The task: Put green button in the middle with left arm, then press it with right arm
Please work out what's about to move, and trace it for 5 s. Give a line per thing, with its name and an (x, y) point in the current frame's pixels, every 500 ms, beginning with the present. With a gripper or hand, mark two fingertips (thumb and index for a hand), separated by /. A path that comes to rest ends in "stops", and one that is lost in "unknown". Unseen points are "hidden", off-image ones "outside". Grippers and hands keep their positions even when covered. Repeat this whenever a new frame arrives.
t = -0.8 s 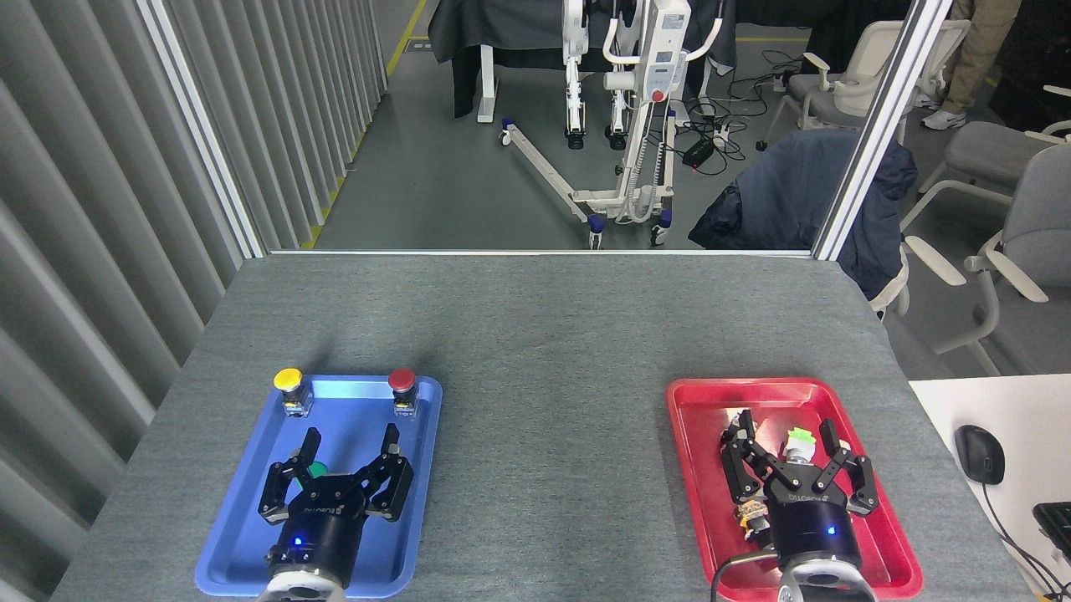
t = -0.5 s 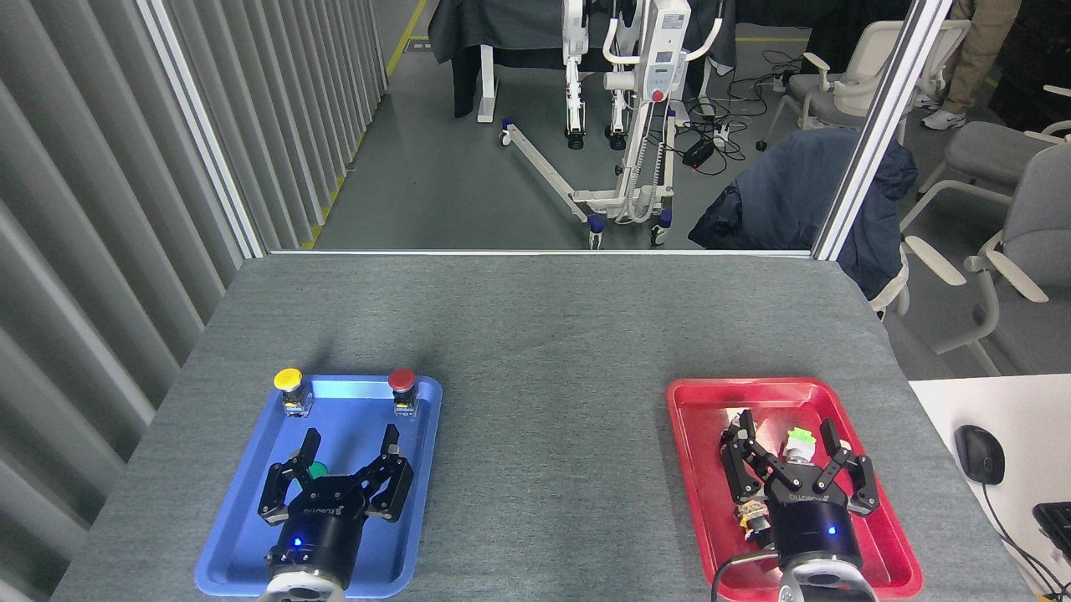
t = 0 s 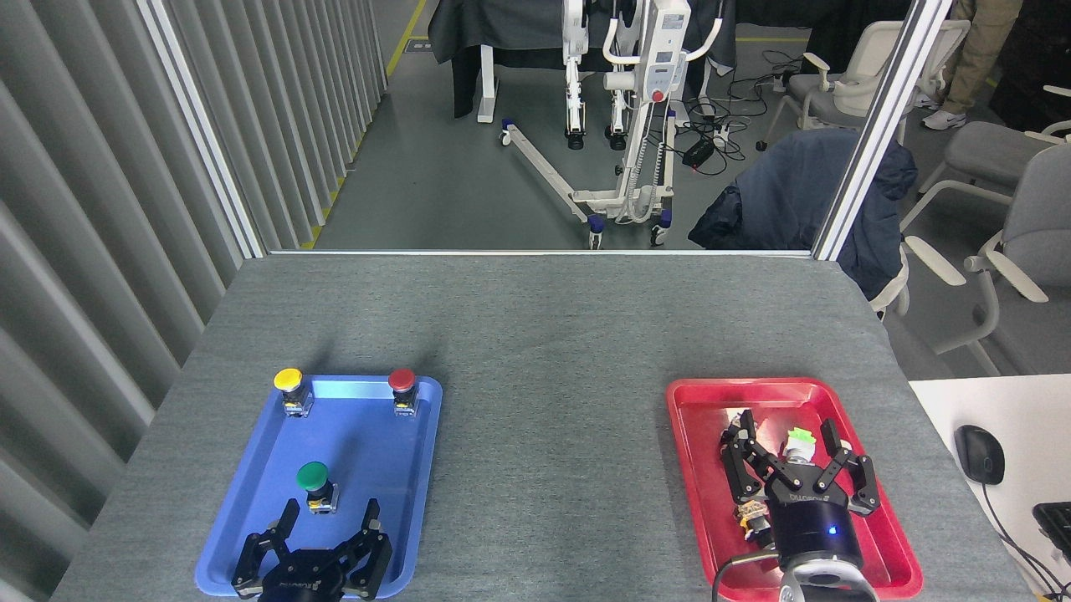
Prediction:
green push button: (316, 487) (316, 487) (316, 487) (315, 487) (373, 441) (501, 448) (582, 474) (583, 484) stops
hand on the left: (373, 502)/(293, 502) (370, 512)/(295, 515) (353, 497)/(293, 500) (336, 485)/(295, 491) (390, 443)/(358, 451) (513, 455)/(481, 450) (597, 482)/(561, 460) (612, 511)/(560, 465) (539, 484)/(478, 444) (421, 420)/(345, 400) (388, 410)/(310, 398)
hand on the right: (745, 413)/(825, 423) (745, 413)/(825, 423) (745, 410)/(825, 420) (745, 407)/(825, 416) (746, 402)/(827, 411) (747, 401)/(829, 410) (749, 401)/(831, 410) (748, 402)/(831, 411) (726, 380)/(762, 379) (630, 440)/(640, 415) (589, 482)/(599, 453)
robot's left gripper: (295, 499)/(368, 498) (297, 511)/(365, 507) (298, 498)/(363, 493) (303, 480)/(324, 479) (348, 443)/(349, 443) (572, 437)/(573, 438) (565, 453)/(607, 485) (566, 462)/(615, 503) (498, 458)/(551, 497) (338, 386)/(407, 402) (313, 396)/(384, 406)
robot's right gripper: (823, 417)/(748, 411) (822, 417)/(747, 411) (822, 415)/(747, 409) (822, 411)/(746, 405) (822, 407)/(747, 402) (825, 407)/(749, 401) (825, 407)/(750, 401) (826, 407)/(751, 402) (750, 374)/(750, 374) (626, 412)/(626, 412) (597, 453)/(597, 453)

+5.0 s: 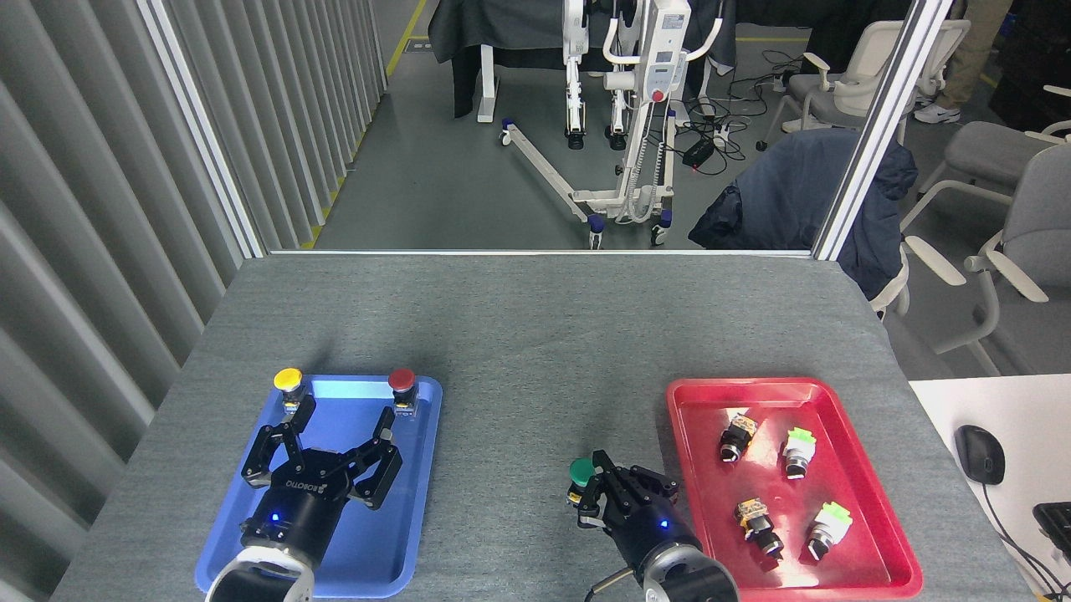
hand on the left: (388, 410)/(310, 398) (393, 420)/(315, 408) (397, 420)/(318, 406) (397, 420)/(318, 408) (398, 425)/(319, 413) (399, 428)/(320, 417) (401, 428)/(323, 418) (405, 428)/(328, 418) stops
hand on the right: (589, 482)/(599, 453) (584, 482)/(596, 453) (582, 477)/(594, 447) (574, 485)/(582, 455) (574, 487)/(581, 457) (591, 459)/(597, 431) (660, 398)/(687, 382) (739, 385)/(808, 391) (754, 407)/(834, 413) stops
robot's left gripper: (314, 395)/(384, 405) (319, 404)/(389, 413) (322, 404)/(392, 414) (323, 405)/(393, 416) (323, 409)/(393, 420) (325, 413)/(394, 423) (326, 414)/(395, 423) (332, 415)/(401, 423) stops
robot's right gripper: (597, 453)/(597, 453) (594, 455)/(594, 455) (592, 448)/(592, 448) (580, 455)/(580, 455) (580, 466)/(580, 466) (583, 433)/(583, 433) (720, 378)/(661, 376) (808, 402)/(740, 399) (829, 409)/(754, 407) stops

